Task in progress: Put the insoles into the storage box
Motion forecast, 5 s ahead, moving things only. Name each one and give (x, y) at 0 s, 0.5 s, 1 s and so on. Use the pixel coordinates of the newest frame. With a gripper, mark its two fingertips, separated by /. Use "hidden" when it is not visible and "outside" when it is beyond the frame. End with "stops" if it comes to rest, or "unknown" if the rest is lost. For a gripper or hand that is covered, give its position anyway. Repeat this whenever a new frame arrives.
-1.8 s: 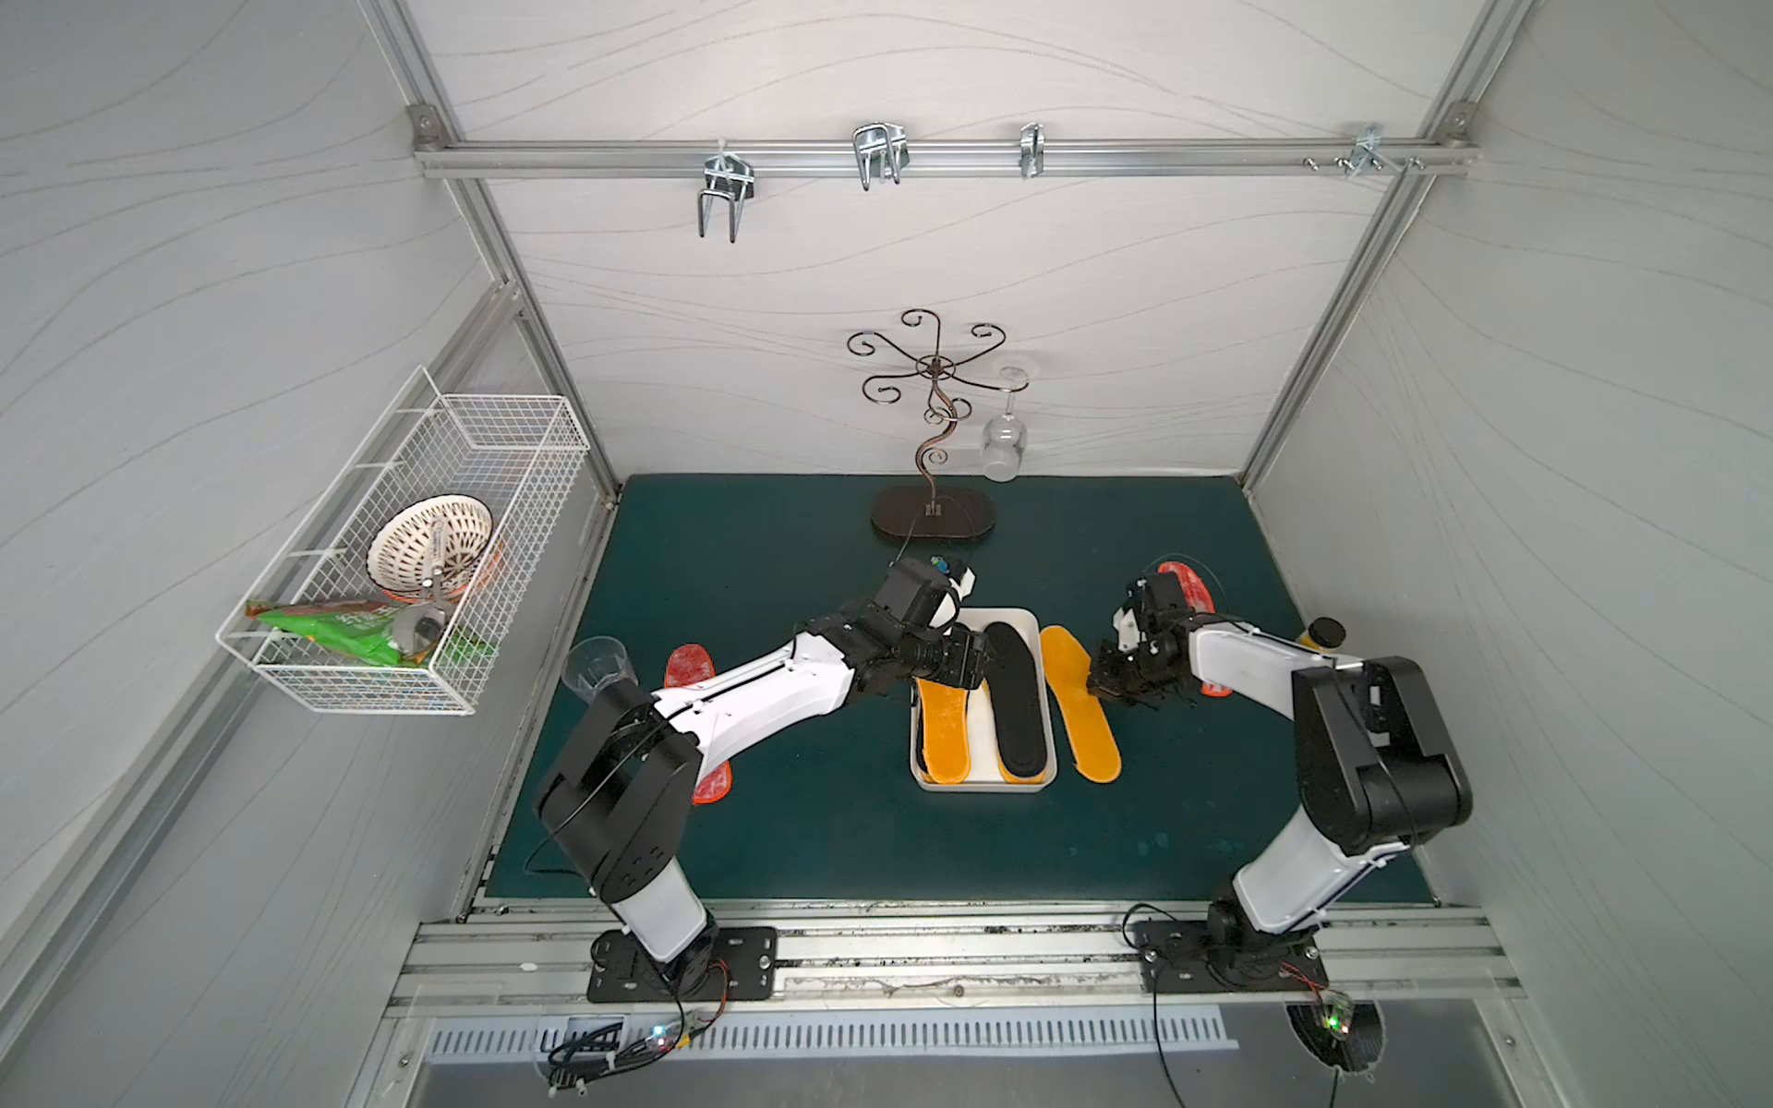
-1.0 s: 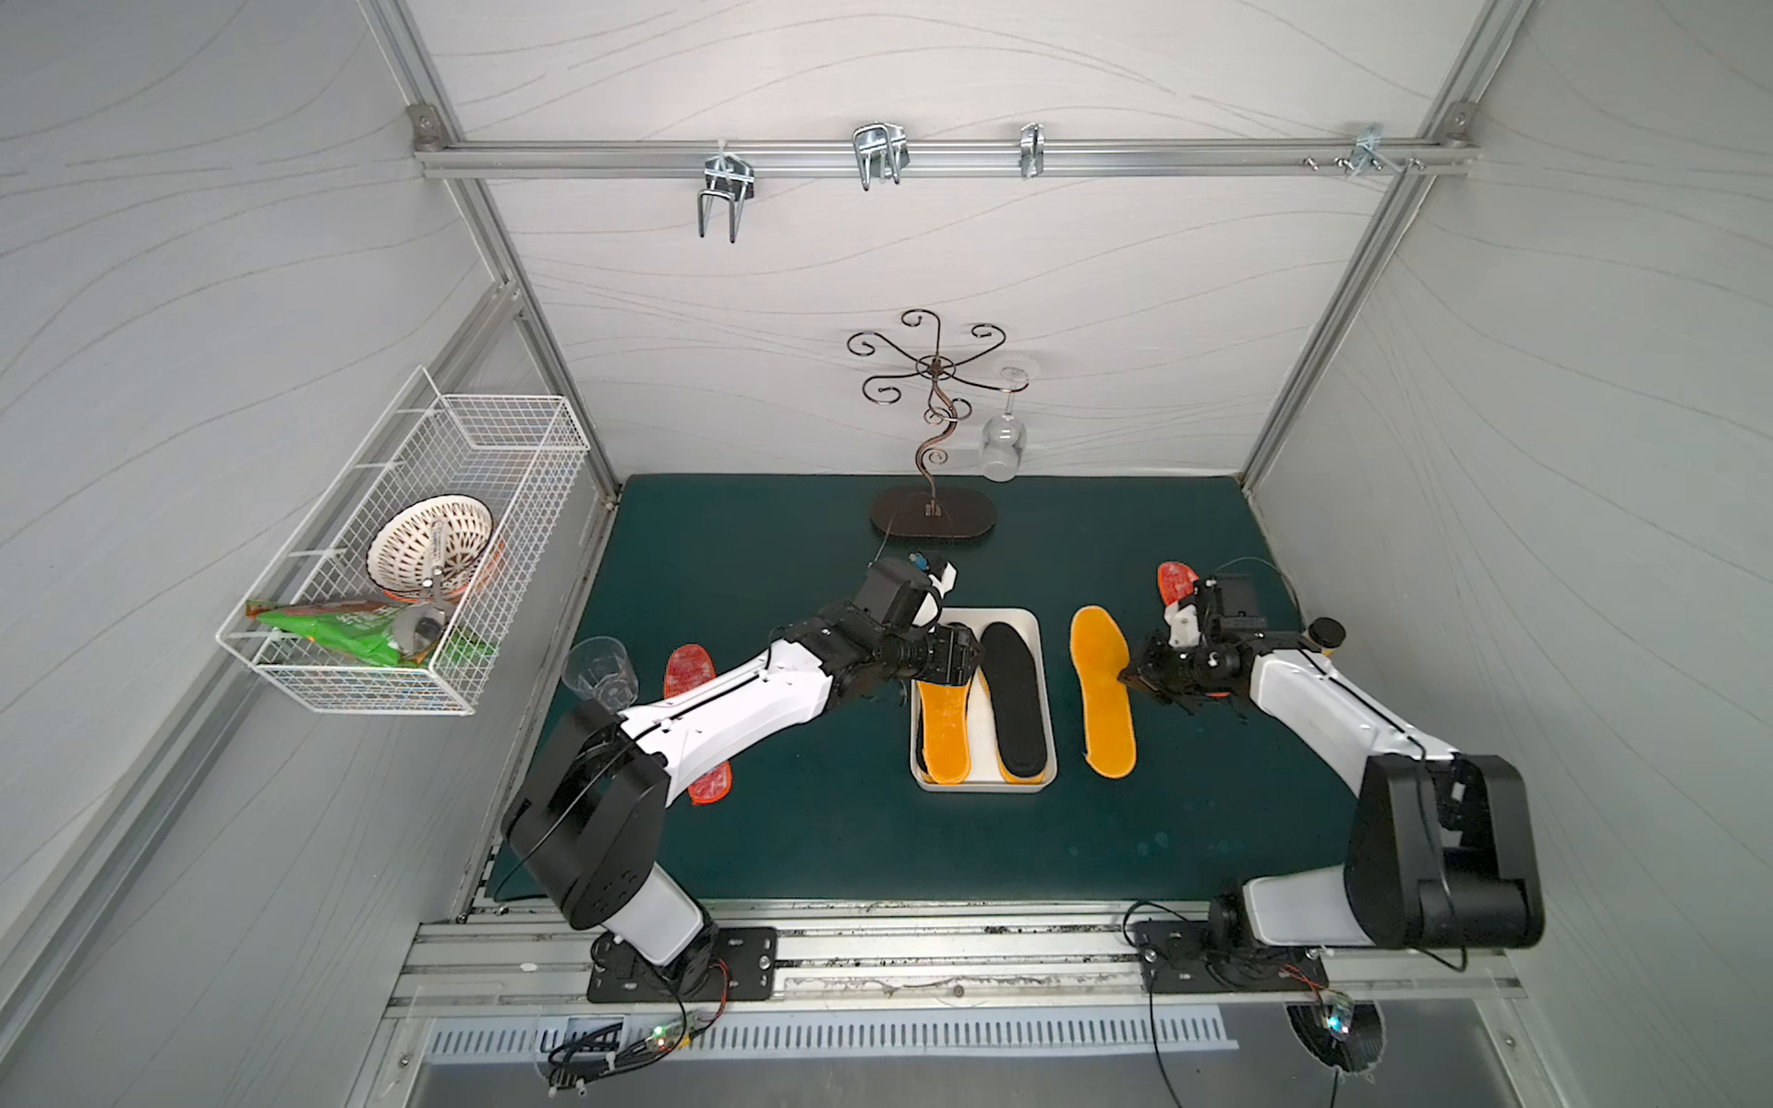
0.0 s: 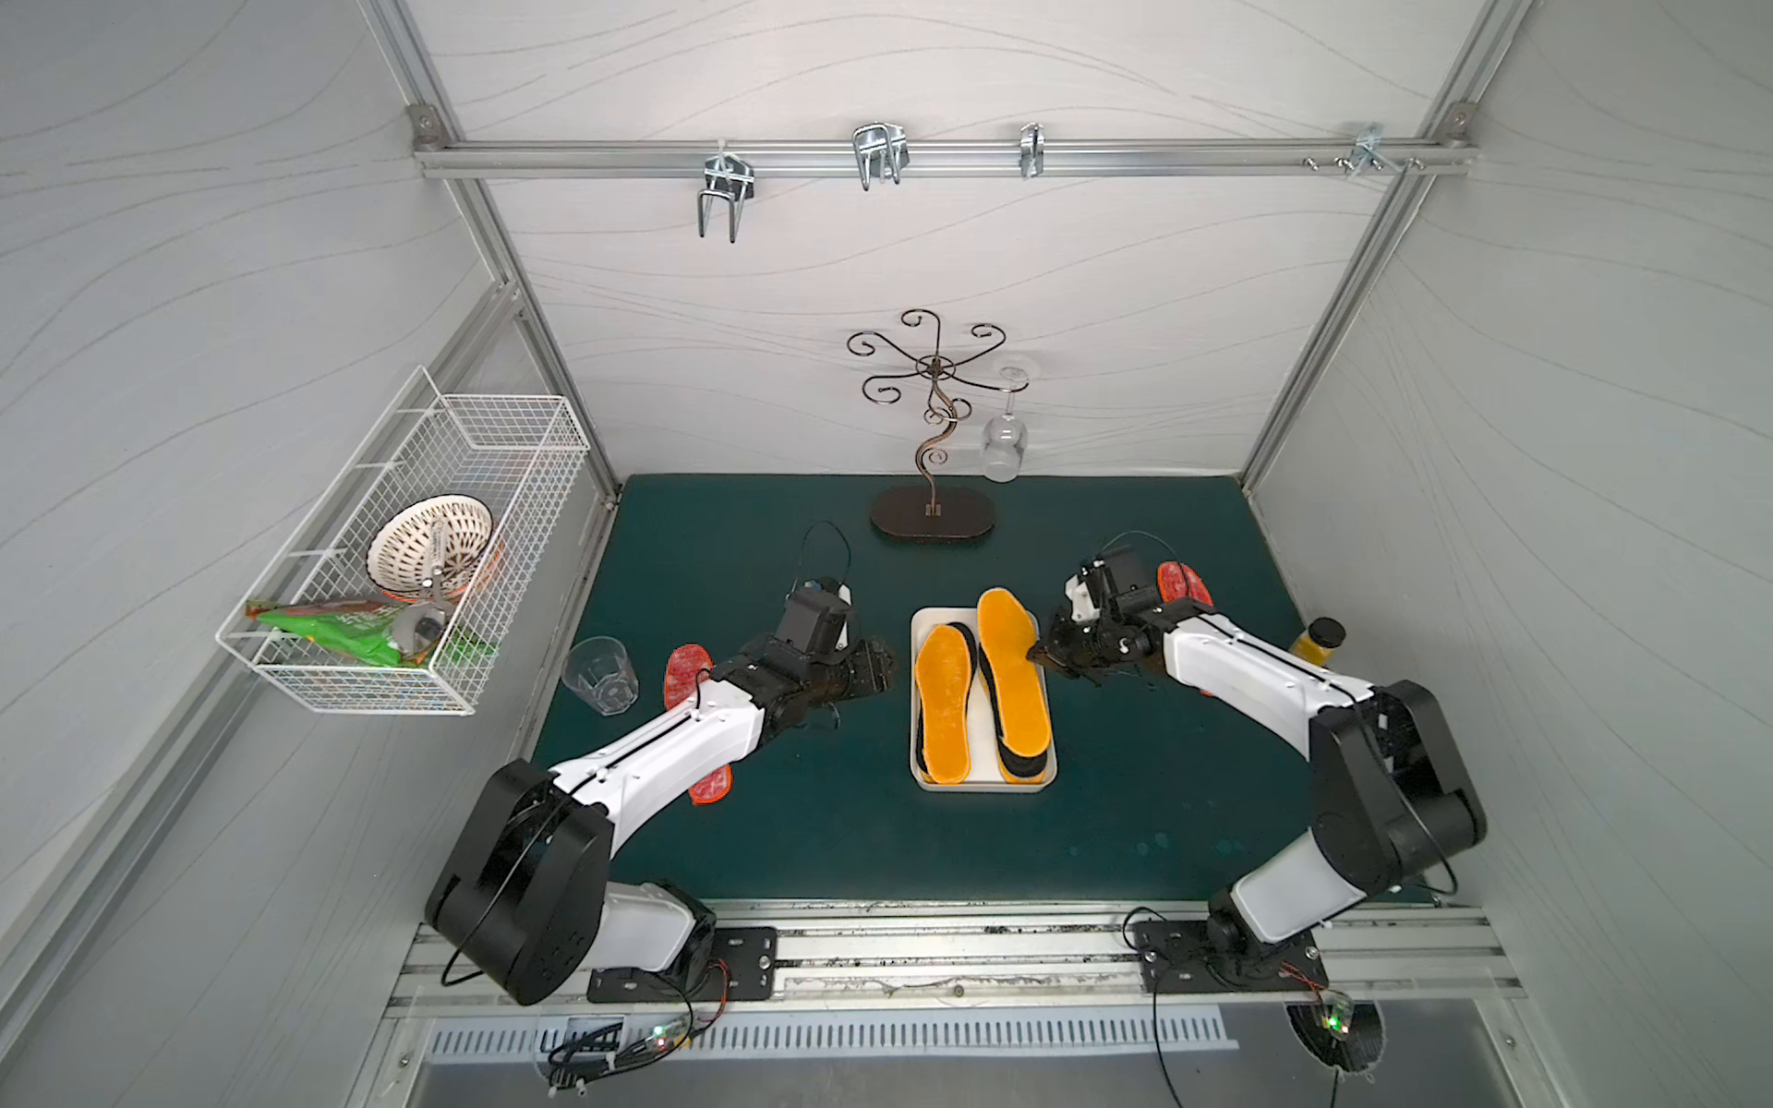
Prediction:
robot's right gripper: (1029, 655)/(1030, 656) (1031, 664)/(1032, 664) (1032, 675)/(1033, 675) (1032, 677)/(1033, 678) (1033, 679)/(1034, 680) (1027, 678)/(1041, 687) (1011, 659)/(1015, 660) (977, 686)/(979, 686) (977, 682)/(979, 682) (965, 679)/(967, 679) (951, 675)/(969, 673)

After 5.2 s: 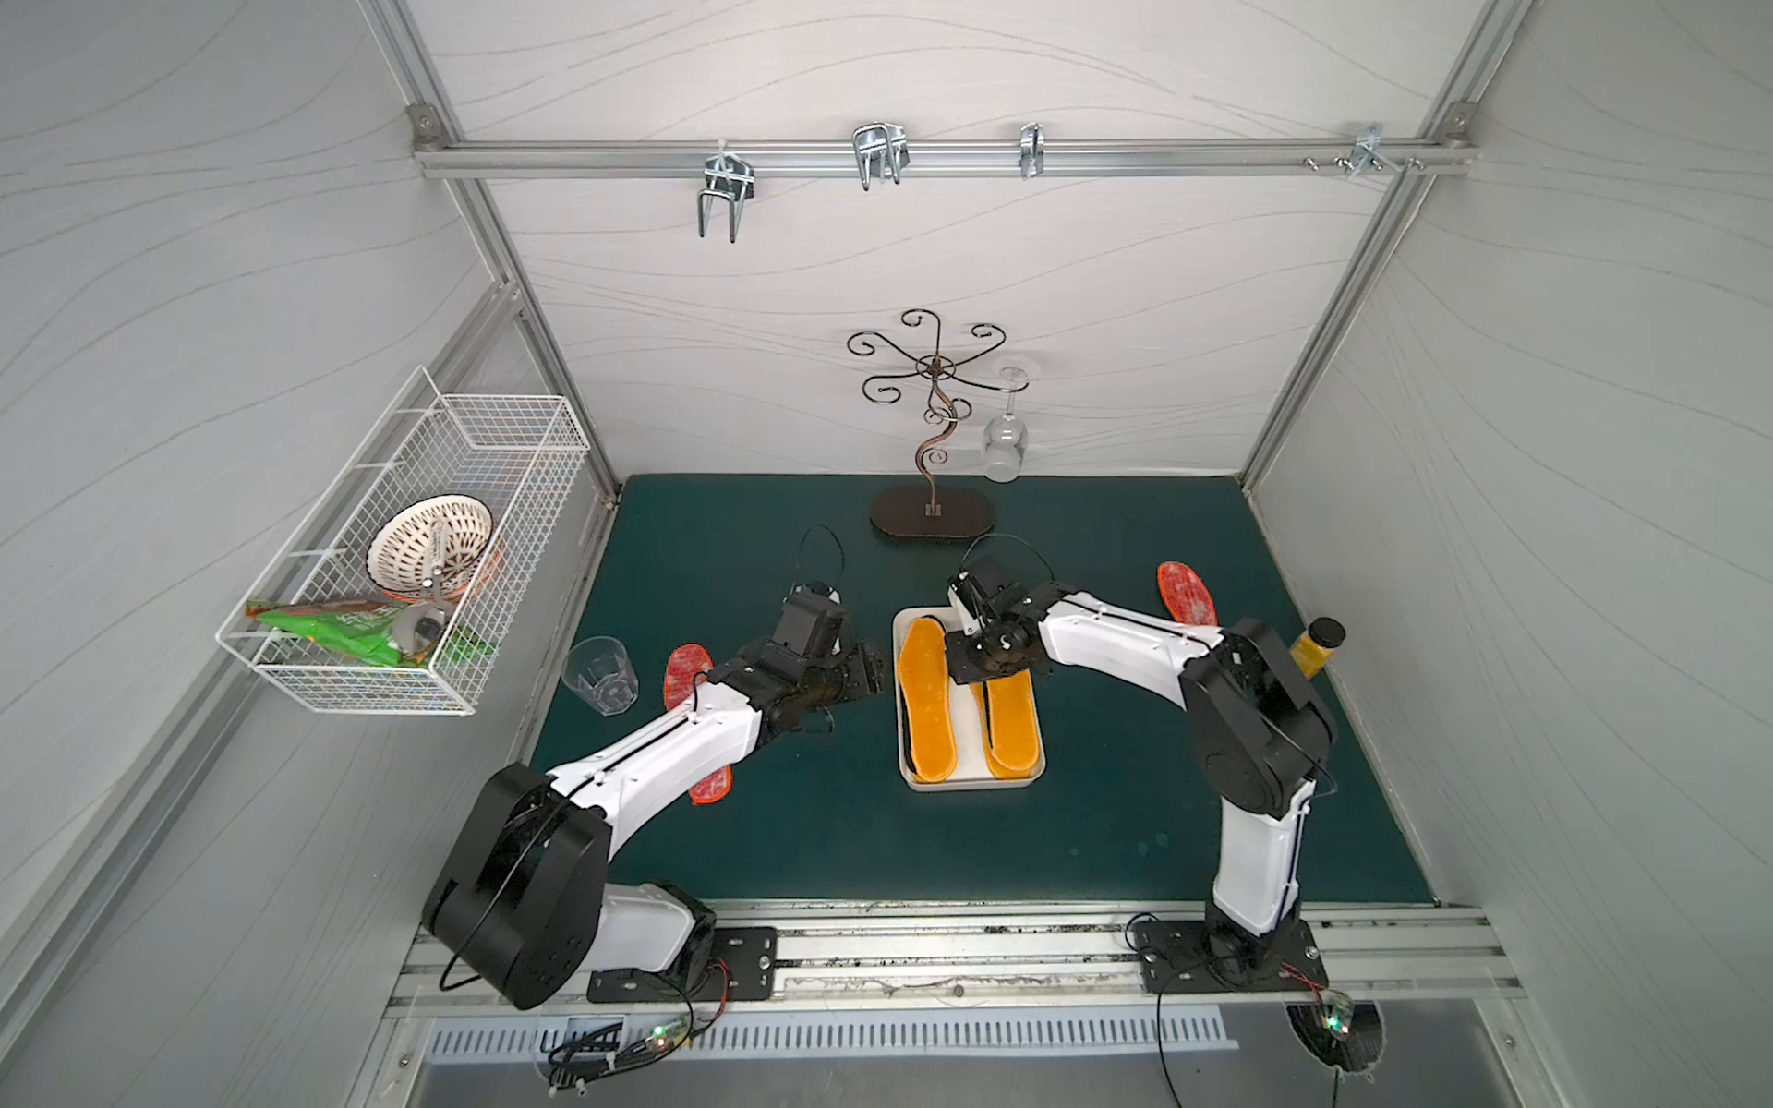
red patterned insole: (698, 723) (698, 723) (698, 723) (742, 705) (761, 698) (762, 698) (762, 698) (762, 698) (762, 695) stops
robot's left gripper: (840, 672)/(881, 662) (793, 669)/(833, 653) (687, 697)/(725, 662) (662, 723)/(692, 680) (667, 720)/(694, 680) (701, 696)/(724, 670) (702, 720)/(731, 685) (714, 738)/(736, 712) (750, 718)/(750, 718) (749, 712)/(749, 712) (754, 698)/(754, 698)
robot's right gripper: (950, 669)/(974, 665) (976, 640)/(1014, 635) (1050, 653)/(1100, 659) (1040, 670)/(1094, 673) stops

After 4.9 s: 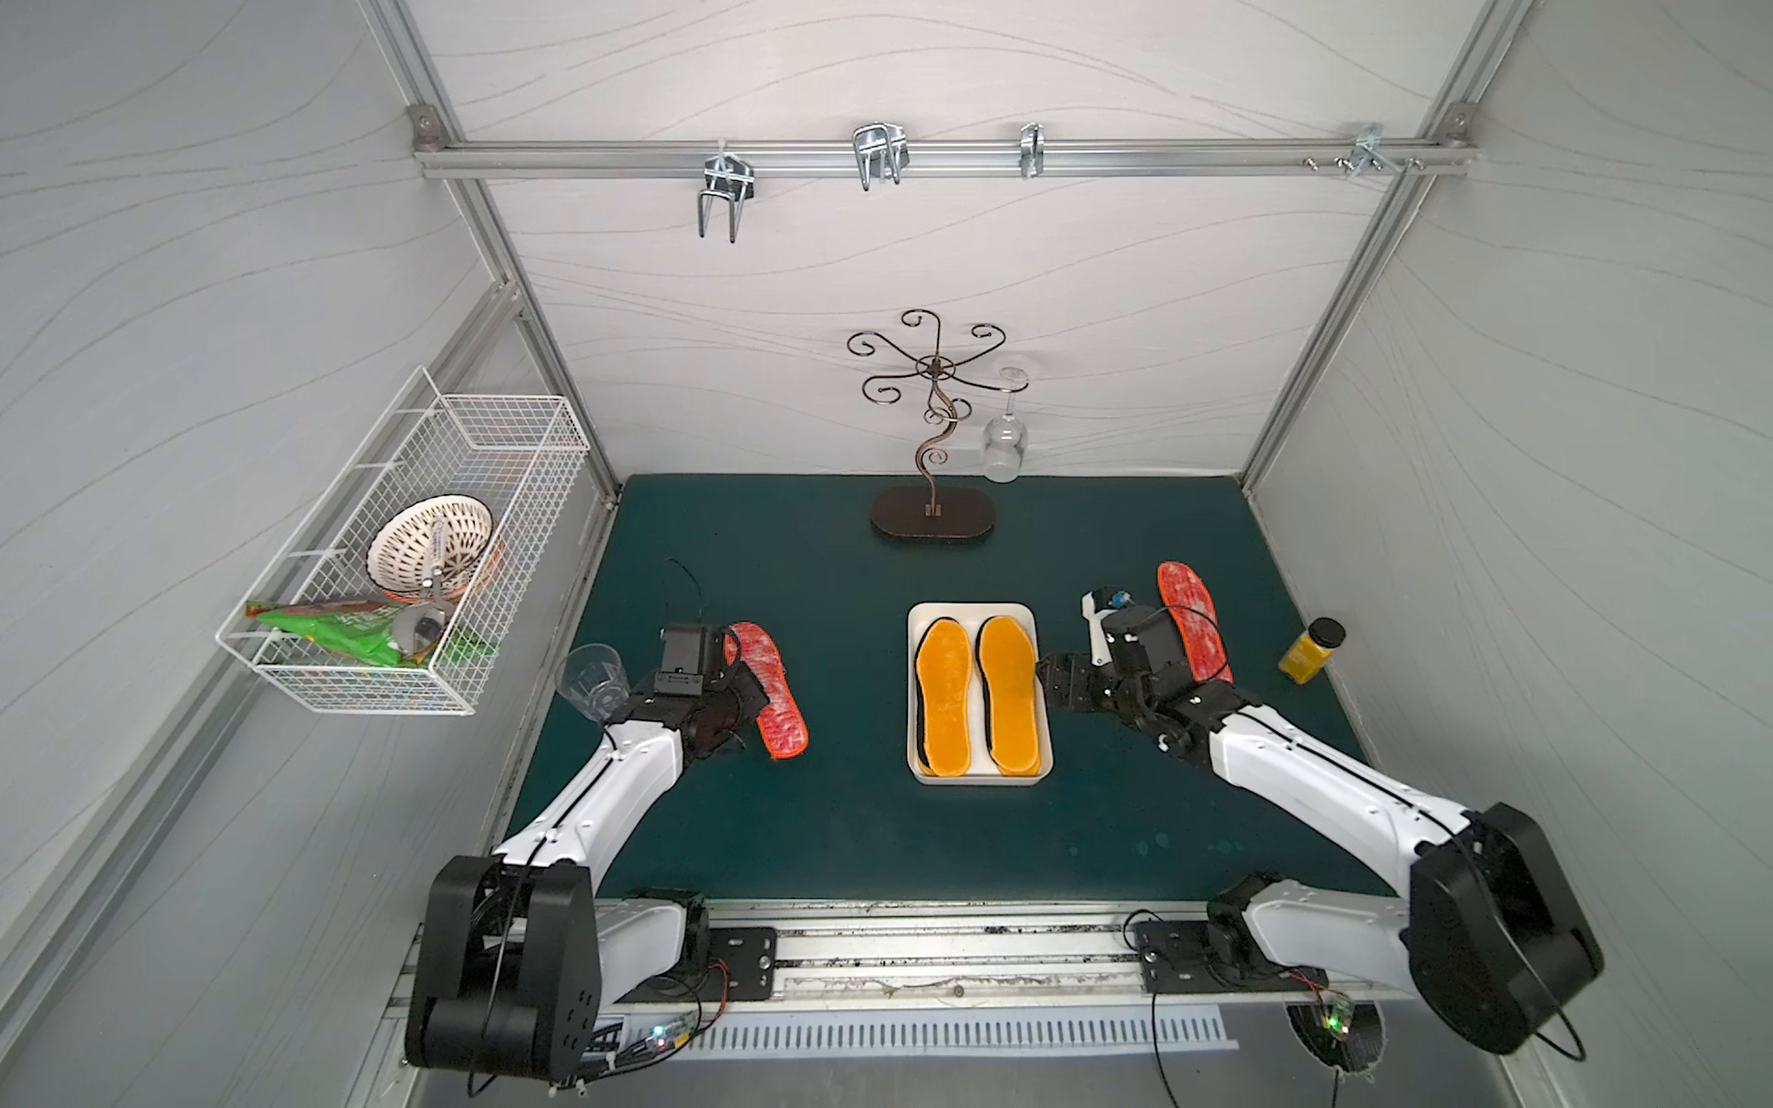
red patterned insole: (767, 690) (801, 661) (827, 646) (875, 645) (939, 654) (942, 676) (939, 685) stops
robot's left gripper: (752, 699)/(752, 699) (786, 668)/(786, 668) (813, 650)/(814, 650) (860, 644)/(861, 644) (924, 656)/(924, 656) (926, 678)/(926, 678) (920, 697)/(921, 697) (910, 704)/(923, 701) (894, 688)/(913, 683) (842, 690)/(864, 685) (858, 698)/(883, 695)
robot's right gripper: (1037, 668)/(1091, 669) (1046, 666)/(1100, 667) (1056, 659)/(1111, 662) (1076, 655)/(1133, 661) (1083, 654)/(1141, 663) (1083, 654)/(1140, 663) (1082, 656)/(1140, 665) (1082, 657)/(1139, 666) (1091, 655)/(1148, 666) (1158, 623)/(1203, 649) (1158, 618)/(1202, 638)

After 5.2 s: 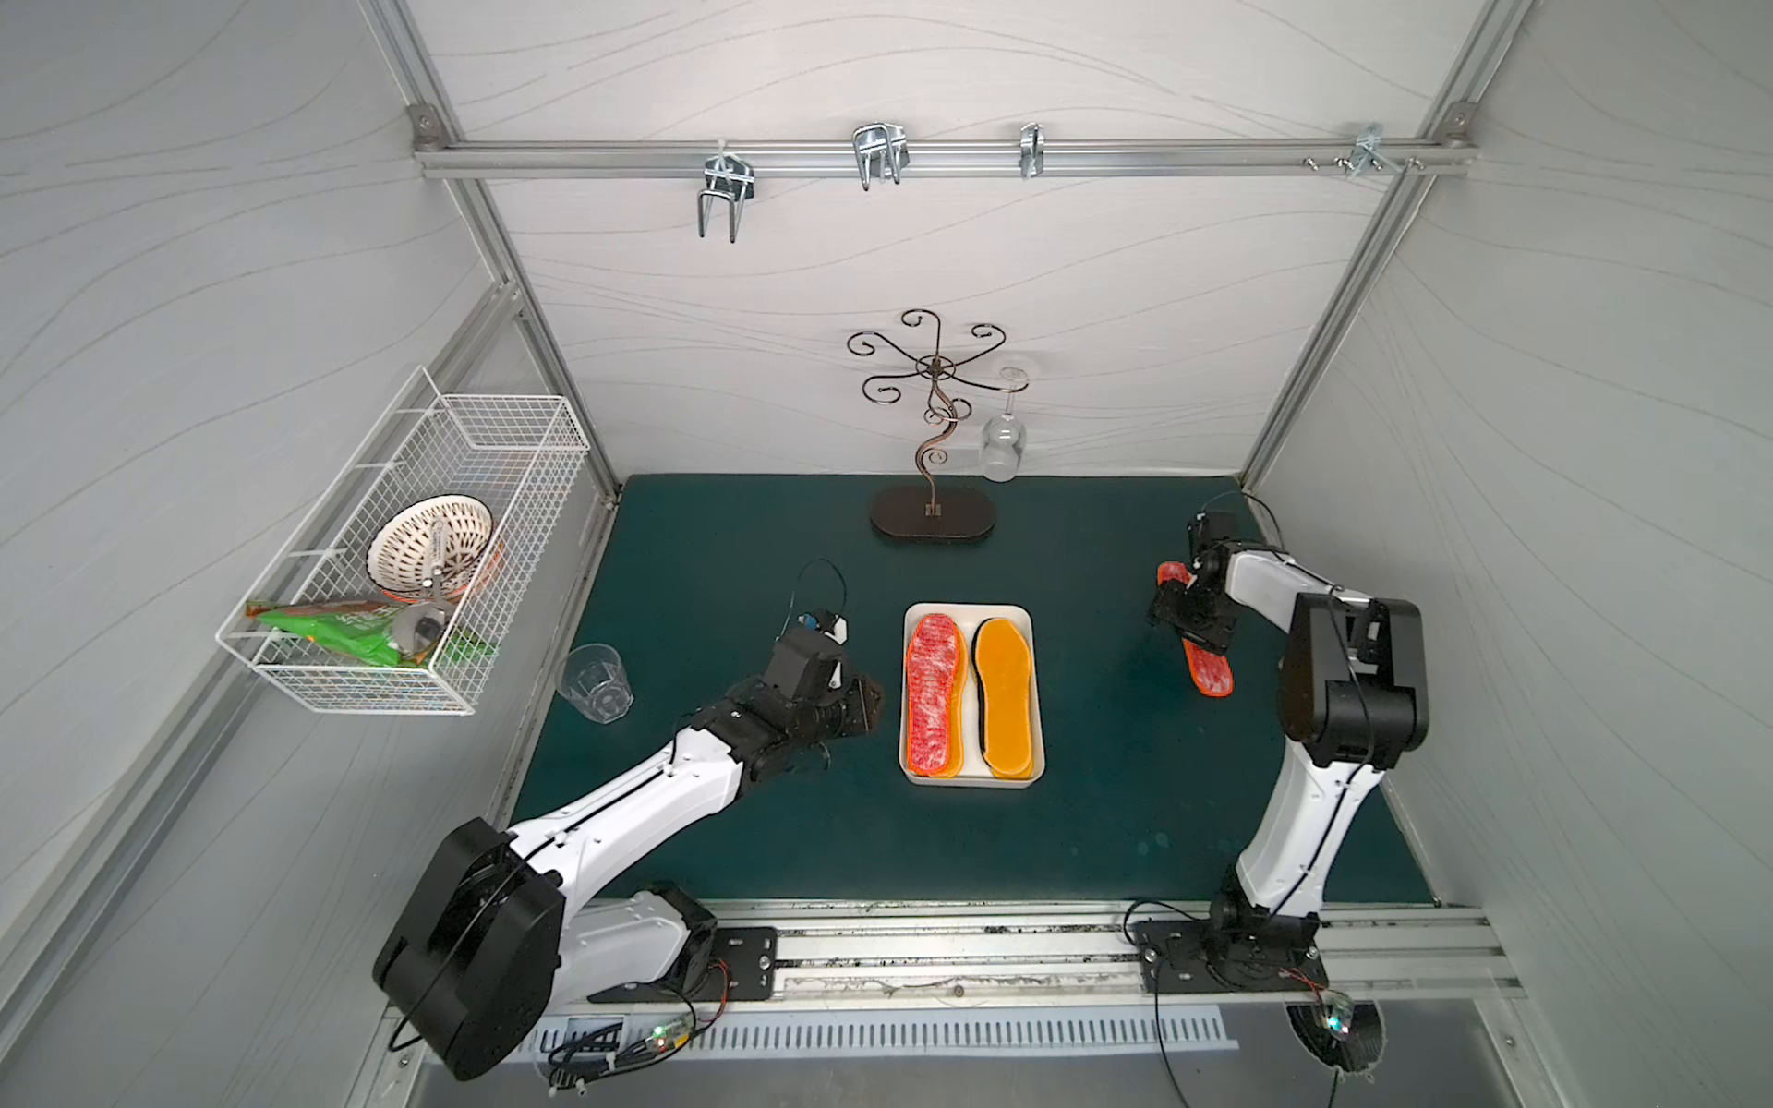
red patterned insole: (1194, 626) (1175, 629) (1120, 667) (1100, 687) (1100, 687) (1098, 687) (1095, 684) (1099, 664) (1075, 643) (1014, 665) (1008, 677)
robot's right gripper: (1156, 623)/(1199, 644) (1136, 622)/(1172, 646) (1074, 666)/(1113, 686) (1094, 620)/(1133, 646) (1118, 677)/(1156, 700) (1105, 691)/(1120, 699) (1114, 691)/(1115, 692) (1125, 685)/(1126, 685) (1093, 649)/(1094, 649) (1034, 673)/(1034, 674) (1020, 688)/(1021, 688)

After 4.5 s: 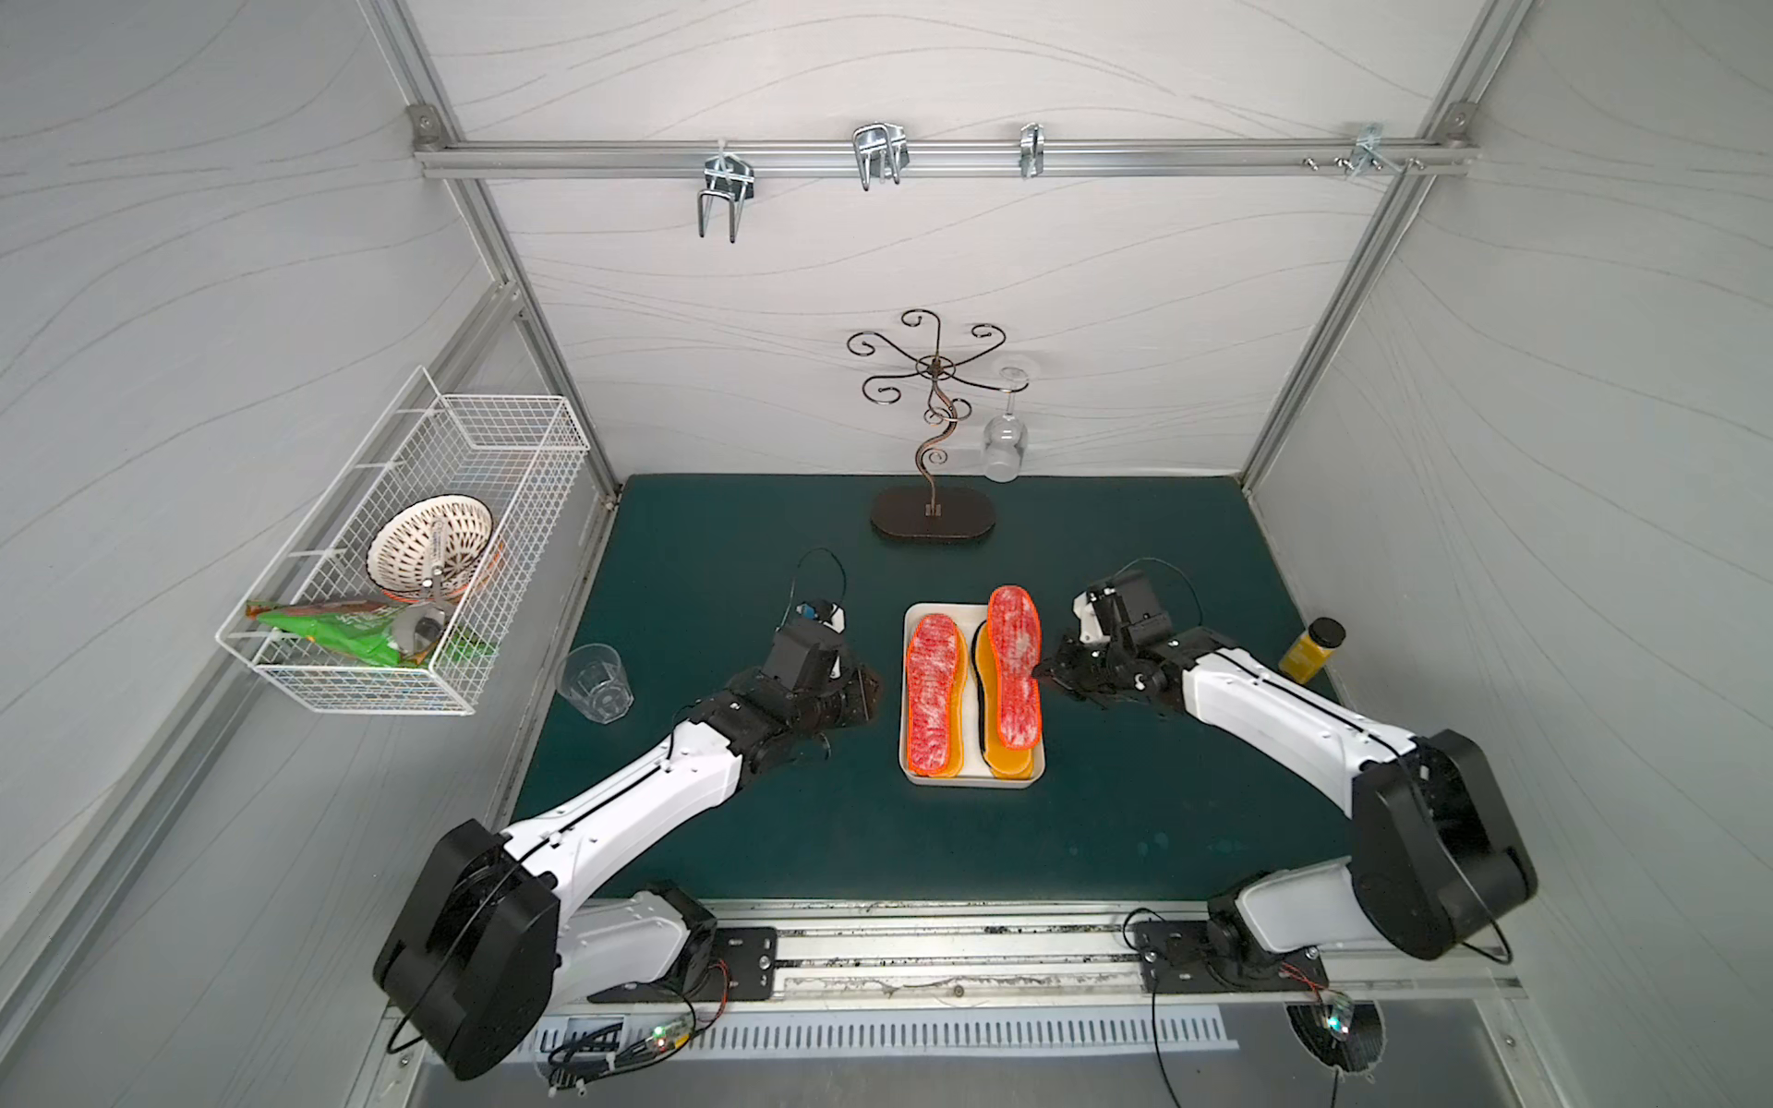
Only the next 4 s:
robot's left gripper: (852, 686)/(879, 682) (851, 684)/(878, 681) (851, 684)/(878, 680) (850, 685)/(877, 681) (805, 666)/(869, 658) (657, 671)/(729, 644) (636, 670)/(703, 643) (659, 639)/(724, 621) (670, 641)/(737, 628)
robot's right gripper: (1034, 673)/(1034, 674) (1020, 688)/(1021, 688) (1019, 699)/(1020, 699) (1019, 693)/(1040, 703) (1024, 632)/(1090, 634) (1108, 625)/(1178, 625) (1116, 613)/(1184, 611) (1113, 620)/(1179, 618) (1121, 628)/(1187, 628)

